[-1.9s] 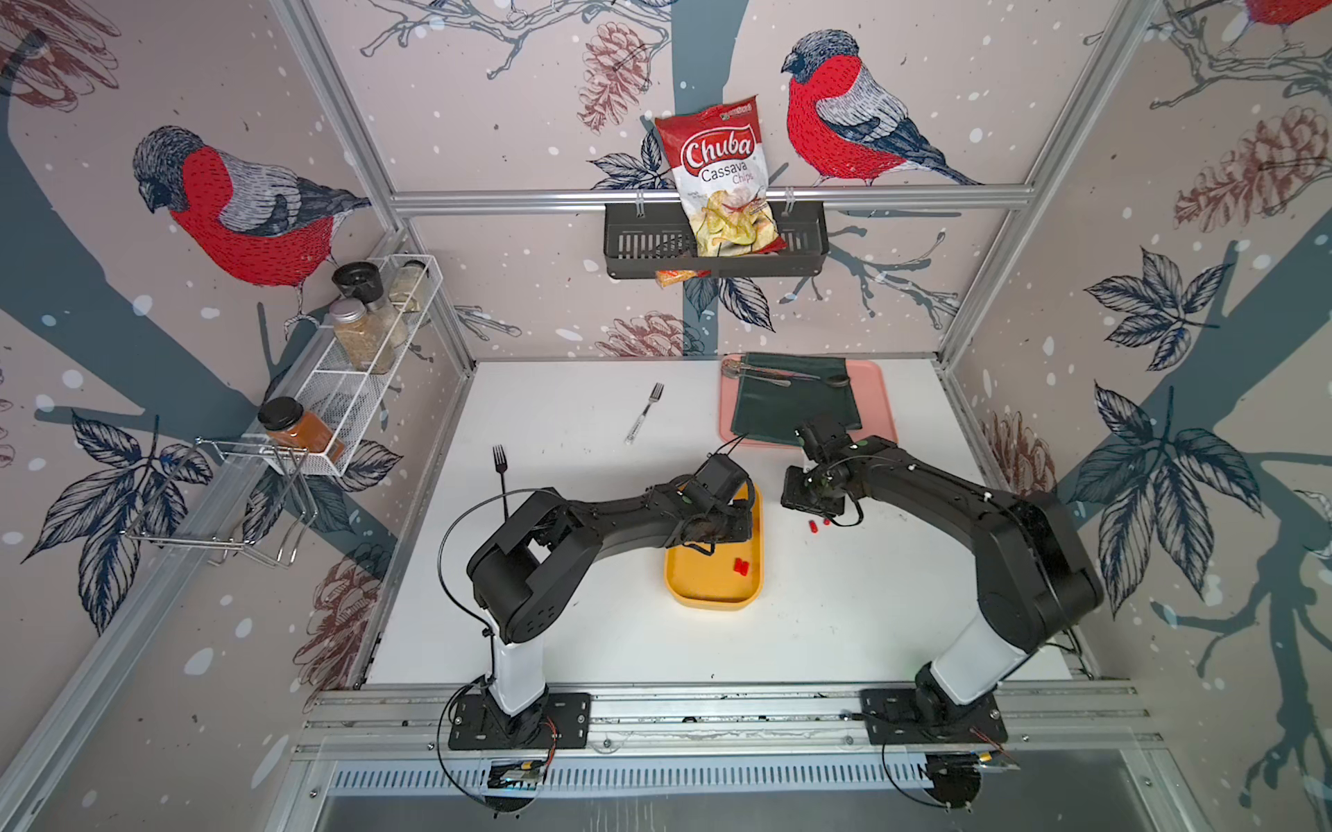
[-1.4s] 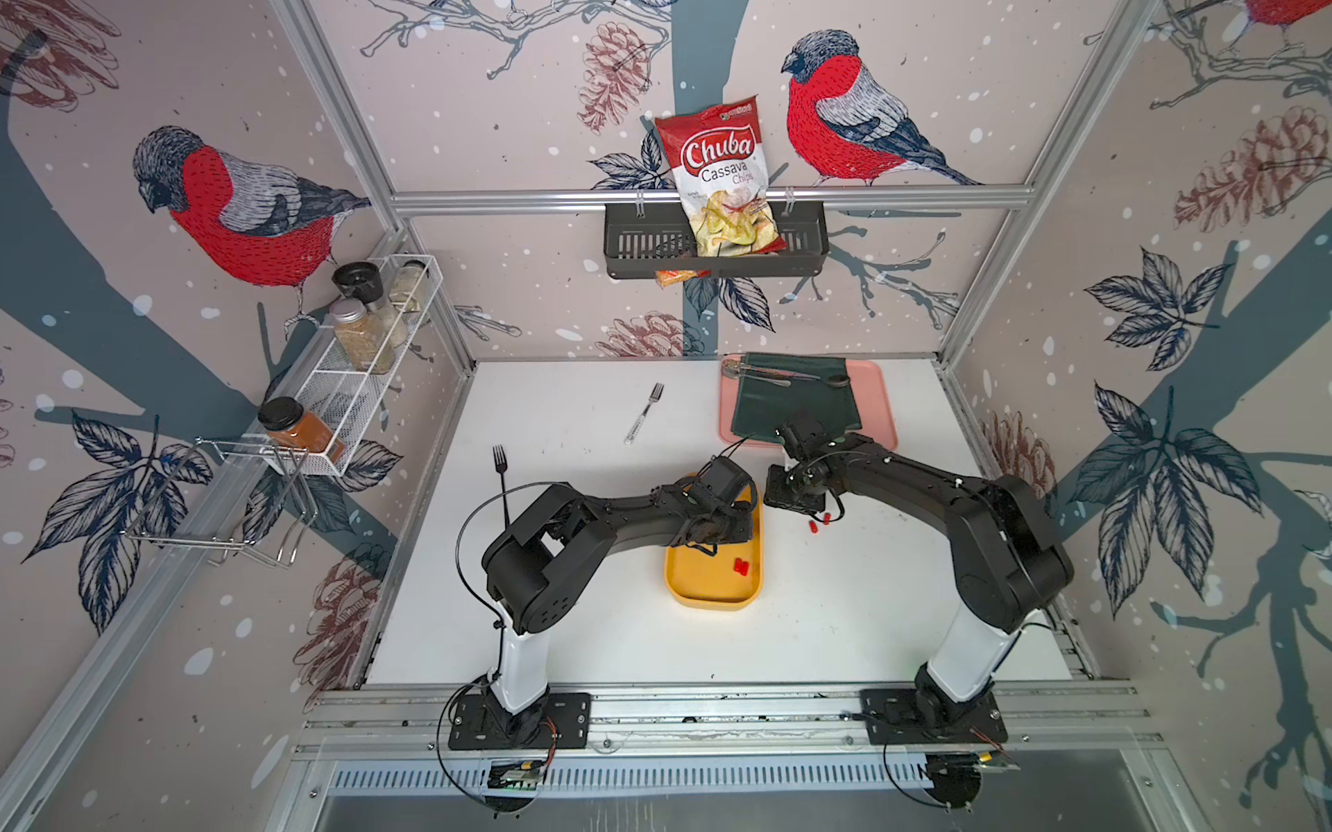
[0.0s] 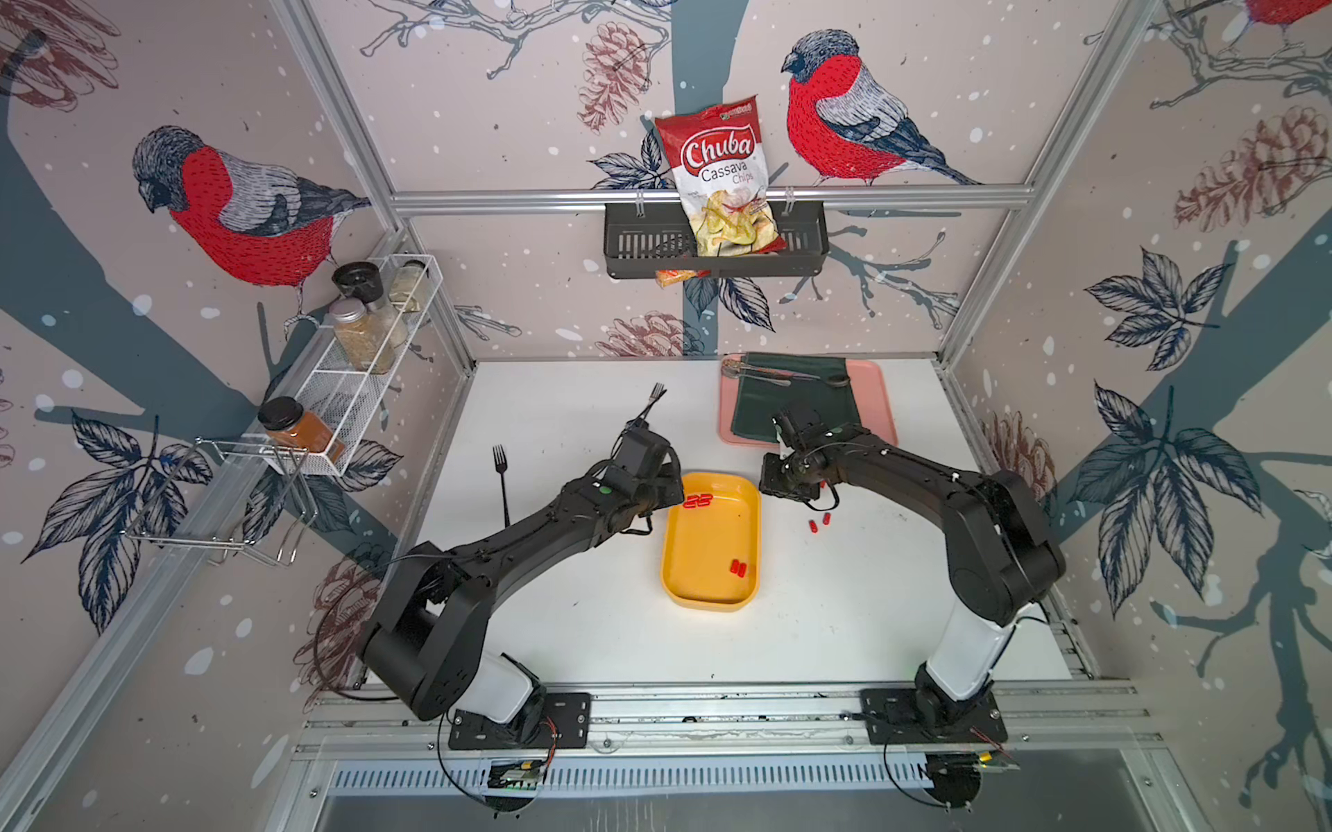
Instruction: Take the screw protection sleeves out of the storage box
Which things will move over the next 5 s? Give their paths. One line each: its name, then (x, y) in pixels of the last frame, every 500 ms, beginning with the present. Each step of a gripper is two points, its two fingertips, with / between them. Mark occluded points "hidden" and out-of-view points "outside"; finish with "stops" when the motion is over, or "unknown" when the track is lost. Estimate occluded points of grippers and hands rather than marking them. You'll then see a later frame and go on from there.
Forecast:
robot's left gripper: (673, 483)/(674, 482) (610, 530)/(611, 530) (601, 549)/(602, 549) (606, 545)/(610, 545) (605, 543)/(613, 541) (626, 512)/(642, 510) (686, 475)/(702, 475) (710, 552)/(723, 552) (721, 567)/(734, 567) stops

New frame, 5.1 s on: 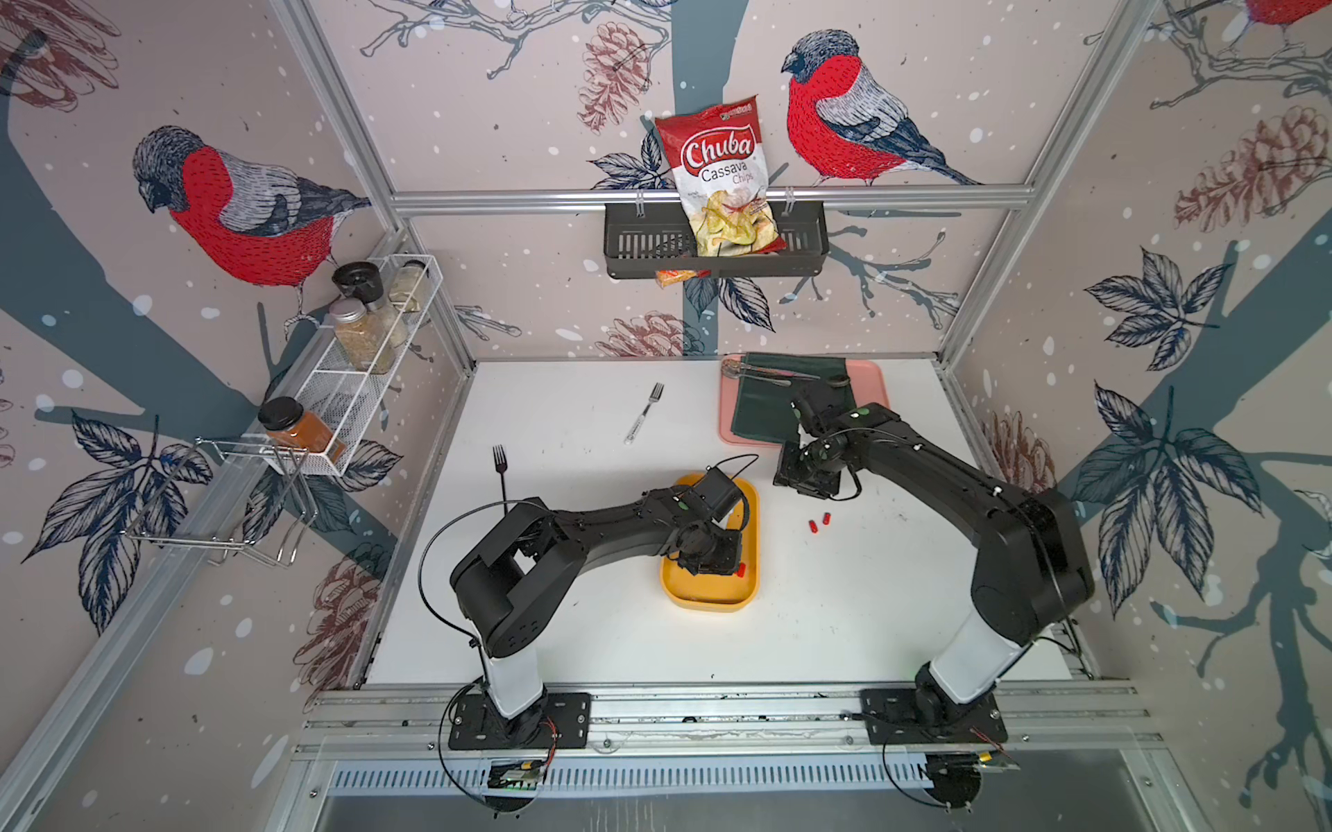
small red sleeve: (735, 566) hidden hidden hidden hidden hidden hidden hidden (624, 551) (624, 551) hidden
robot's left gripper: (727, 568)/(738, 568) (736, 568)/(737, 568) (691, 524)/(692, 524) (614, 554)/(615, 554) (613, 552)/(617, 552) (616, 539)/(627, 538) (611, 556)/(628, 554) (610, 558)/(632, 556) (625, 525)/(649, 522) (722, 550)/(743, 549) (735, 568)/(749, 567)

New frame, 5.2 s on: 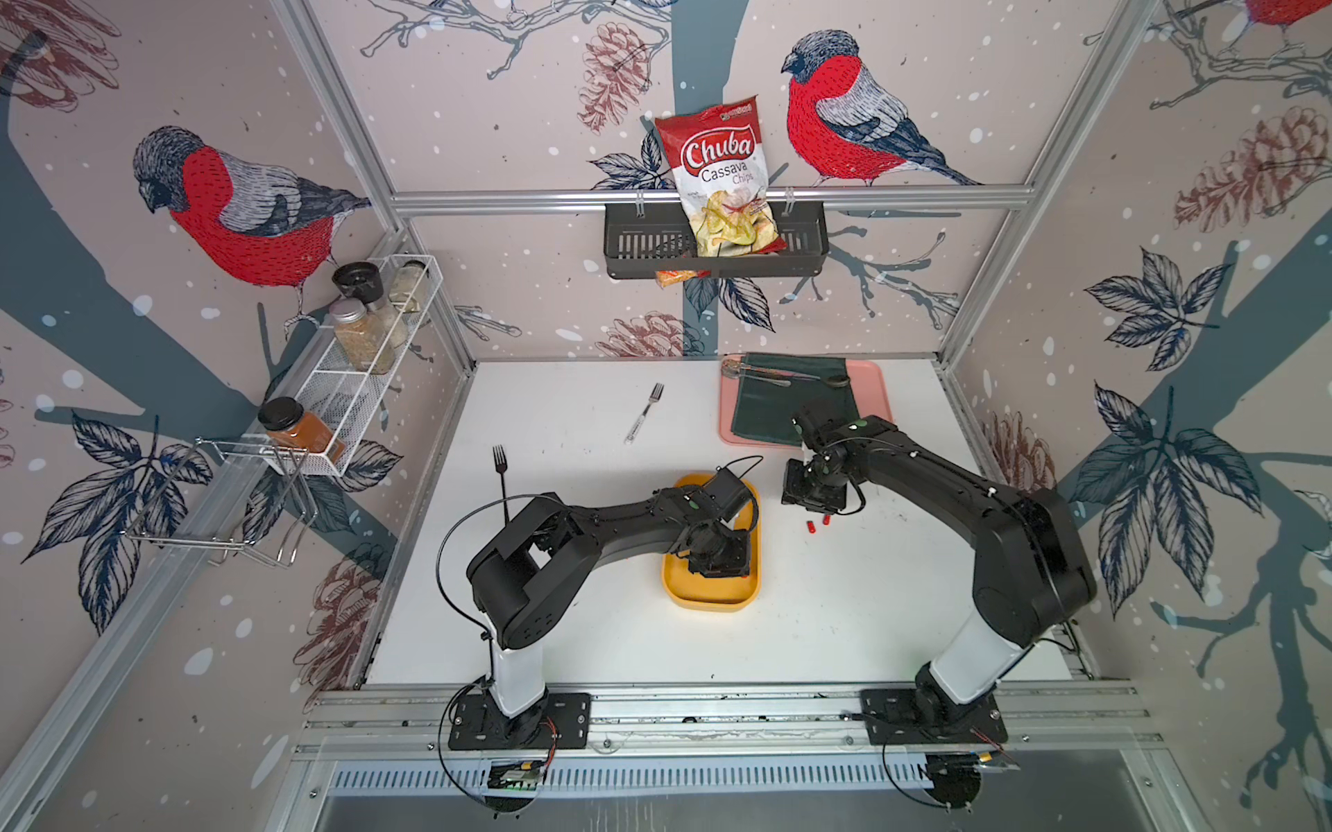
robot's left gripper: (736, 574)/(749, 573) (744, 570)/(745, 570) (715, 535)/(716, 535) (679, 521)/(680, 520) (644, 543)/(645, 543) (635, 549)/(639, 549) (634, 550)/(644, 549) (648, 520)/(662, 518) (687, 494)/(700, 493) (671, 510)/(682, 508) (677, 522)/(685, 521)
robot's right gripper: (783, 500)/(806, 507) (785, 500)/(808, 506) (785, 499)/(808, 506) (785, 499)/(808, 506) (784, 499)/(807, 506) (784, 500)/(806, 506) (783, 501)/(806, 507) (782, 500)/(805, 506) (756, 483)/(778, 491) (712, 494)/(727, 511) (702, 491)/(714, 509)

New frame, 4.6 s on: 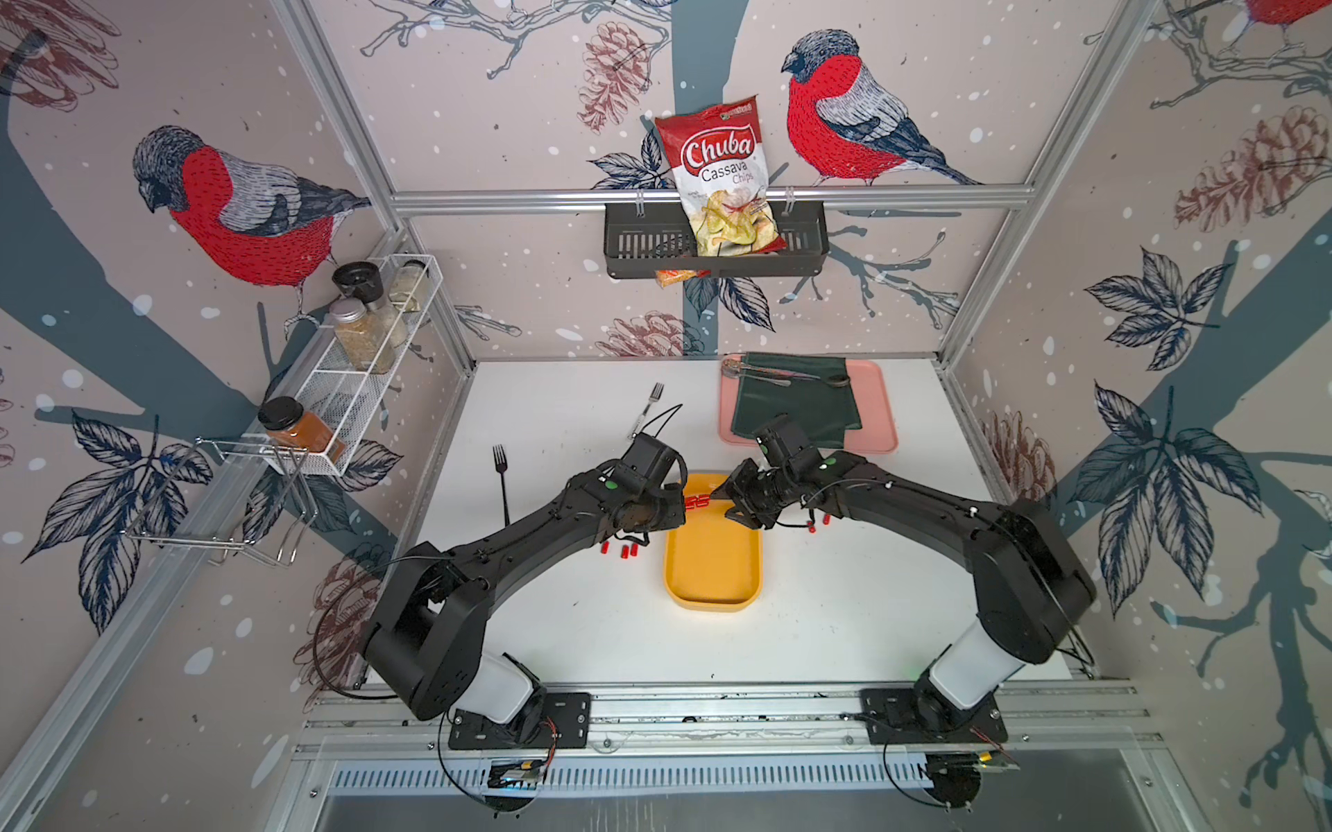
small red sleeve: (691, 501) (691, 501) (691, 501) (691, 501) hidden hidden hidden hidden (822, 483) stops
robot's right gripper: (711, 495)/(725, 513) (702, 492)/(713, 510) (697, 494)/(707, 510) (699, 495)/(708, 509) (701, 495)/(702, 498) (697, 496)/(699, 498) (706, 500)/(708, 501) (804, 494)/(806, 494) (845, 490)/(847, 490) stops

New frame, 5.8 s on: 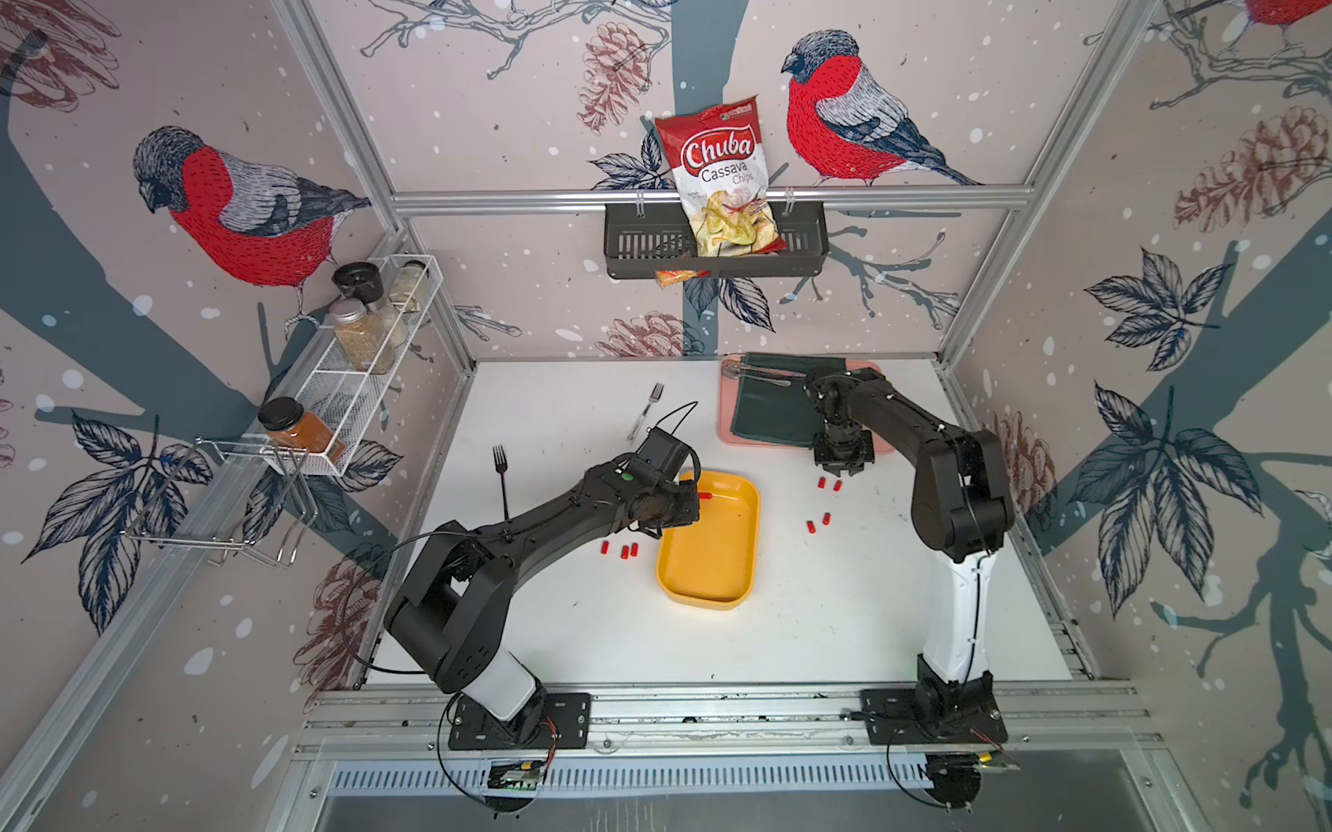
robot's left gripper: (688, 512)/(696, 511) (696, 497)/(709, 498) (700, 503)/(711, 505) (702, 497)/(712, 500) (705, 495)/(714, 497) (711, 492)/(712, 492) (703, 496)/(712, 496) (669, 499)/(685, 498) (673, 530)/(674, 530) (665, 522)/(668, 523) (662, 527)/(665, 527)
robot's right gripper: (838, 474)/(849, 474) (832, 462)/(844, 464) (825, 458)/(837, 460) (823, 459)/(835, 462) (821, 462)/(833, 464) (816, 465)/(828, 467) (814, 467)/(826, 469) (757, 484)/(774, 485) (737, 499)/(753, 500) (733, 494)/(749, 496) (730, 487)/(747, 489)

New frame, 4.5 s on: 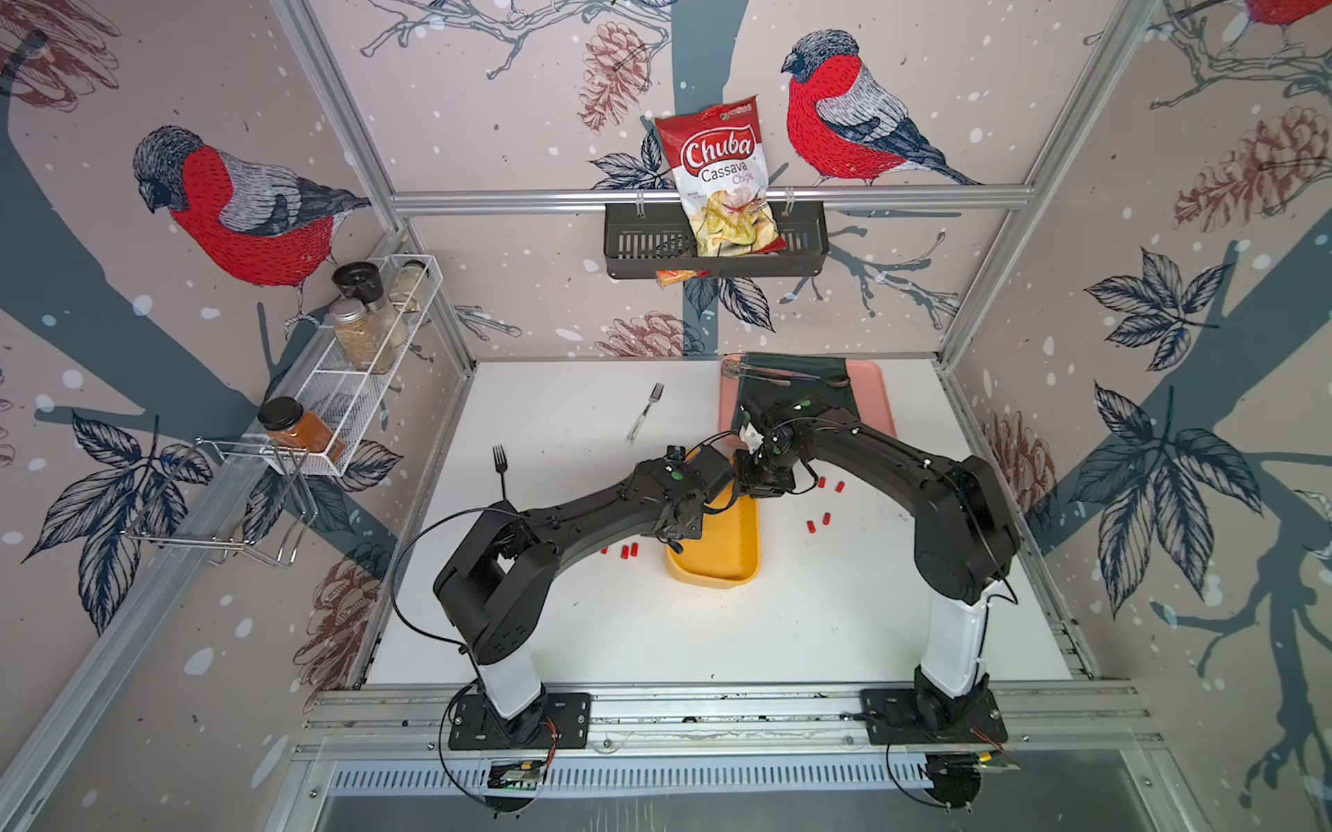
small red sleeve: hidden (728, 497) (731, 516) (735, 526) stops
small red sleeve: hidden (726, 491) (728, 504) (728, 512) hidden hidden hidden hidden hidden hidden (798, 514)
robot's right gripper: (733, 494)/(749, 496) (730, 487)/(747, 489) (730, 486)/(747, 488) (726, 492)/(744, 492) (727, 508)/(744, 502) (725, 509)/(742, 502) (728, 503)/(744, 495) (734, 504)/(744, 499) (733, 503)/(735, 502) (769, 477)/(771, 477) (794, 509)/(796, 510)

